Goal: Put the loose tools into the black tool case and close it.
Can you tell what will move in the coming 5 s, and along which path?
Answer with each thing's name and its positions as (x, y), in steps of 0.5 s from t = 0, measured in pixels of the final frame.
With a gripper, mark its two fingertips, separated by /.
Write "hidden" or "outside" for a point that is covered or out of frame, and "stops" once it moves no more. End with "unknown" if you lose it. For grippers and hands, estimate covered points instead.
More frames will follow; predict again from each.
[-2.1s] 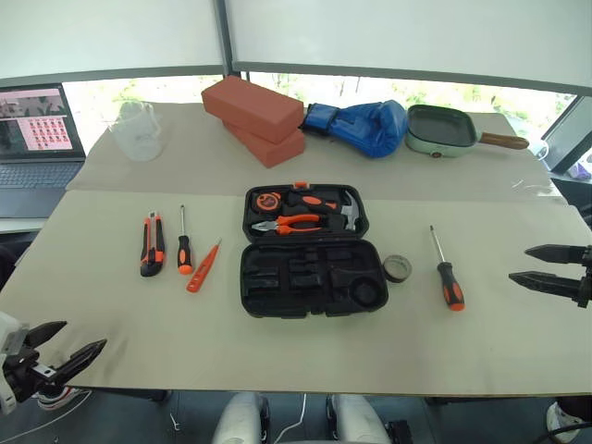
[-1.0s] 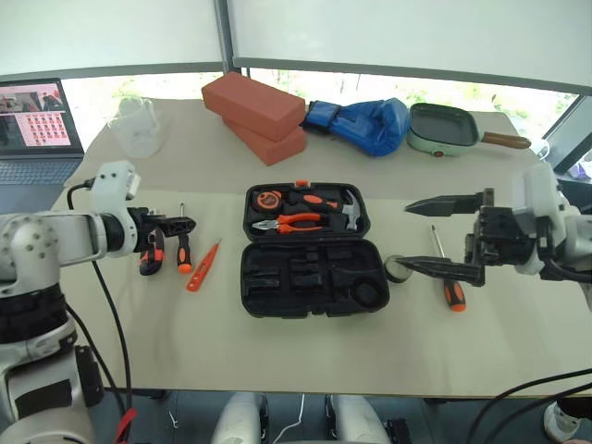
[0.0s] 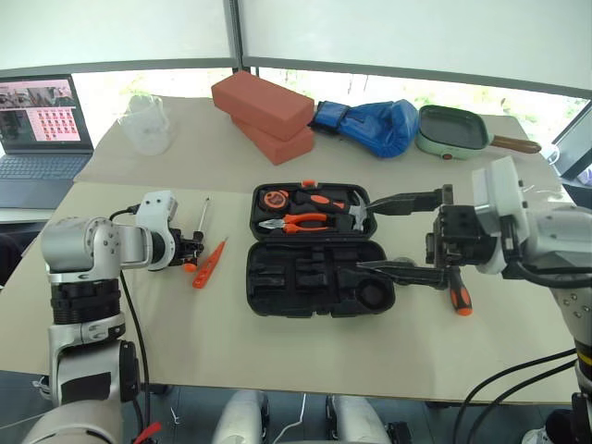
small black and orange screwdriver: (197, 239) (255, 212) (299, 245) (301, 248) (298, 247) (297, 247) (299, 247) (301, 248) (298, 249) stops
left gripper: (197, 237)/(203, 248) (247, 217)/(245, 228) (277, 242)/(274, 254) (286, 242)/(282, 257) (290, 239)/(285, 265) (297, 242)/(294, 246) (295, 240)/(291, 244) (296, 230)/(292, 241) (297, 213)/(296, 247) (306, 229)/(303, 274) (297, 222)/(298, 267)
right gripper: (364, 208)/(356, 265) (384, 226)/(373, 276) (407, 240)/(392, 283) (411, 239)/(393, 281) (413, 236)/(394, 277) (414, 236)/(394, 276) (416, 240)/(396, 278) (453, 267)/(426, 298) (560, 343)/(516, 356) (512, 300)/(475, 313) (464, 281)/(444, 287)

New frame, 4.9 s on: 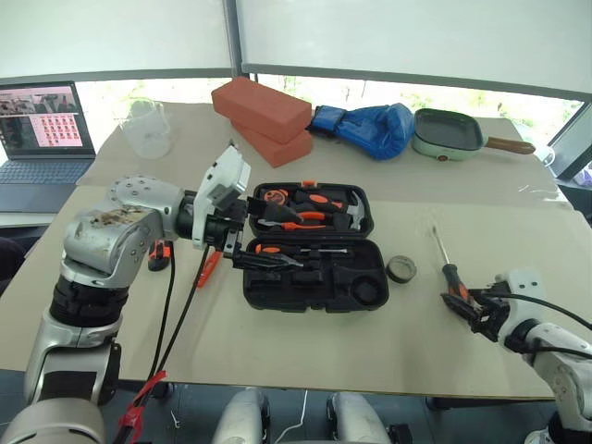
large black and orange screwdriver: (451, 273) (427, 242) (325, 247) (329, 254) (327, 261) (326, 262) stops
left gripper: (304, 220)/(303, 265) (270, 235)/(275, 279) (243, 255)/(254, 302) (238, 243)/(252, 289) (242, 239)/(256, 282) (241, 234)/(256, 278) (243, 237)/(258, 281) (240, 231)/(256, 274) (109, 290)/(147, 310) (156, 233)/(190, 258) (204, 262)/(211, 267)
right gripper: (462, 290)/(441, 295) (448, 253)/(433, 263) (352, 243)/(346, 262) (351, 247)/(349, 264) (345, 250)/(350, 268) (326, 242)/(323, 261) (320, 256)/(317, 261) (317, 256)/(314, 261) (342, 223)/(348, 267) (345, 228)/(348, 282) (338, 232)/(329, 285)

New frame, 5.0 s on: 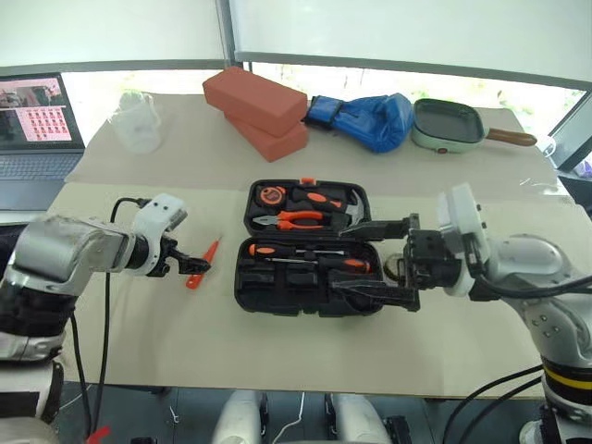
orange voltage tester pen: (203, 265) (205, 262) (226, 223) (279, 253) (279, 269) (283, 266) (284, 267) (285, 268) (286, 268) (287, 269) (281, 268)
left gripper: (204, 262)/(211, 267) (207, 256)/(214, 263) (224, 218)/(230, 228) (271, 245)/(270, 258) (275, 261)/(274, 274) (280, 257)/(277, 276) (278, 250)/(276, 274) (278, 248)/(278, 263) (286, 255)/(285, 265) (293, 261)/(291, 266) (240, 244)/(247, 251)
right gripper: (338, 232)/(329, 285) (337, 234)/(328, 286) (353, 251)/(343, 302) (361, 256)/(351, 307) (366, 245)/(350, 292) (366, 243)/(349, 290) (365, 247)/(348, 293) (365, 251)/(349, 296) (365, 251)/(349, 296) (365, 251)/(349, 295) (358, 246)/(343, 292)

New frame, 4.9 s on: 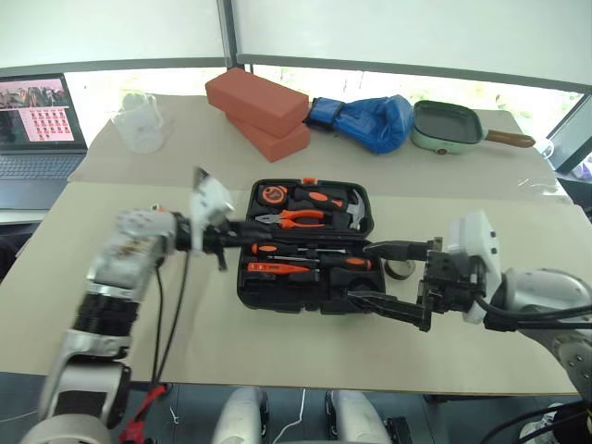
orange and black utility knife: (155, 237) (157, 237) (154, 238) (157, 236) (159, 224) (242, 186) (278, 272) (292, 290) (294, 293) stops
left gripper: (280, 233)/(279, 239) (79, 290)/(117, 300) (139, 239)/(151, 244) (166, 228)/(173, 235) (165, 220)/(172, 225) (234, 184)/(241, 202) (268, 266)/(268, 285) (281, 283)/(281, 302) (281, 276)/(276, 308) (281, 279)/(275, 306) (281, 285)/(276, 302)
right gripper: (363, 249)/(346, 294) (339, 234)/(332, 284) (328, 245)/(324, 296) (327, 246)/(317, 295) (333, 245)/(322, 293) (347, 245)/(334, 294) (362, 242)/(345, 288) (365, 240)/(345, 284) (365, 237)/(344, 280) (364, 241)/(345, 284) (364, 246)/(346, 289)

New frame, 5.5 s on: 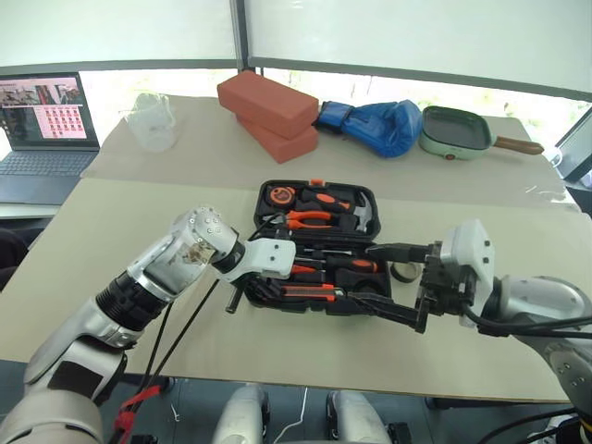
small black and orange screwdriver: (302, 250) (297, 250) (295, 250) (297, 251) (295, 251) (297, 251) (296, 251) (297, 251) (296, 251) (293, 260) (291, 277)
large black and orange screwdriver: (329, 263) (325, 262) (324, 263) (324, 263) (323, 263) (324, 263) (324, 263) (325, 263) (324, 263) (323, 273) (323, 291)
orange voltage tester pen: (287, 268) (282, 268) (281, 269) (282, 269) (280, 269) (282, 269) (281, 269) (282, 270) (281, 270) (279, 280) (277, 299)
orange and black utility knife: (299, 291) (295, 291) (293, 292) (294, 292) (292, 293) (295, 293) (294, 292) (295, 292) (293, 293) (290, 305) (289, 327)
roll of black tape: (405, 269) (401, 267) (399, 267) (409, 270) (394, 271) (368, 288) (365, 292) (366, 294) (365, 295) (364, 306) (366, 328)
black tool case: (317, 248) (313, 248) (312, 249) (312, 249) (311, 249) (313, 249) (313, 249) (313, 249) (312, 249) (310, 258) (309, 277)
left gripper: (281, 291)/(277, 298) (288, 223)/(291, 257) (286, 219)/(291, 268) (284, 218)/(287, 267) (287, 225)/(290, 276) (283, 228)/(287, 276) (266, 224)/(273, 267) (236, 238)/(239, 255) (233, 253)/(233, 257) (237, 256)/(237, 261) (233, 245)/(237, 250)
right gripper: (364, 251)/(347, 295) (487, 306)/(458, 339) (459, 272)/(439, 307) (412, 269)/(399, 290) (384, 278)/(376, 290) (368, 284)/(361, 304) (382, 260)/(378, 297) (395, 251)/(393, 269) (388, 253)/(387, 257) (386, 255)/(382, 262) (397, 244)/(386, 259)

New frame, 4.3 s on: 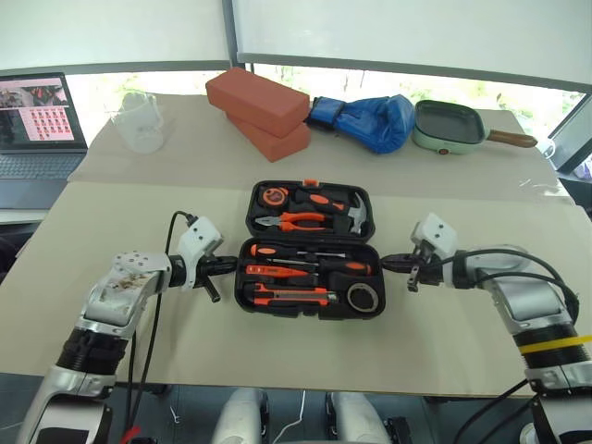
small black and orange screwdriver: (294, 253) (292, 270) (290, 288) (288, 296) (289, 296) (288, 298) (287, 299) (286, 299) (290, 275) (294, 252) hidden
large black and orange screwdriver: (323, 265) (323, 284) (323, 302) (321, 310) (323, 311) (321, 314) (319, 315) (318, 315) (321, 289) (324, 263) hidden
orange voltage tester pen: (279, 272) (277, 292) (276, 311) (273, 320) (274, 320) (272, 321) (270, 322) (269, 322) (275, 296) (280, 271) hidden
orange and black utility knife: (290, 296) (289, 318) (288, 341) (286, 351) (287, 351) (284, 352) (281, 353) (280, 352) (286, 323) (292, 294) hidden
roll of black tape: (363, 298) (365, 319) (367, 341) (367, 350) (368, 350) (365, 356) (363, 359) (362, 359) (363, 326) (364, 293) hidden
black tool case: (310, 251) (309, 269) (308, 288) (307, 295) (308, 295) (306, 297) (304, 298) (303, 298) (309, 268) (314, 238) (310, 250)
left gripper: (239, 261)/(238, 265) (234, 250)/(237, 254) (230, 239)/(236, 243) (244, 229)/(250, 234) (243, 232)/(247, 236) (245, 232)/(248, 237) (245, 232)/(248, 237) (244, 232)/(247, 237) (242, 213)/(245, 218) (240, 194)/(243, 200) (226, 203)/(232, 211)
right gripper: (381, 259)/(380, 264) (393, 249)/(384, 260) (404, 238)/(388, 257) (394, 225)/(377, 236) (377, 226)/(372, 231) (370, 228)/(367, 231) (370, 233)/(367, 237) (375, 240)/(371, 243) (383, 217)/(380, 222) (392, 194)/(388, 200) (384, 248)/(381, 253)

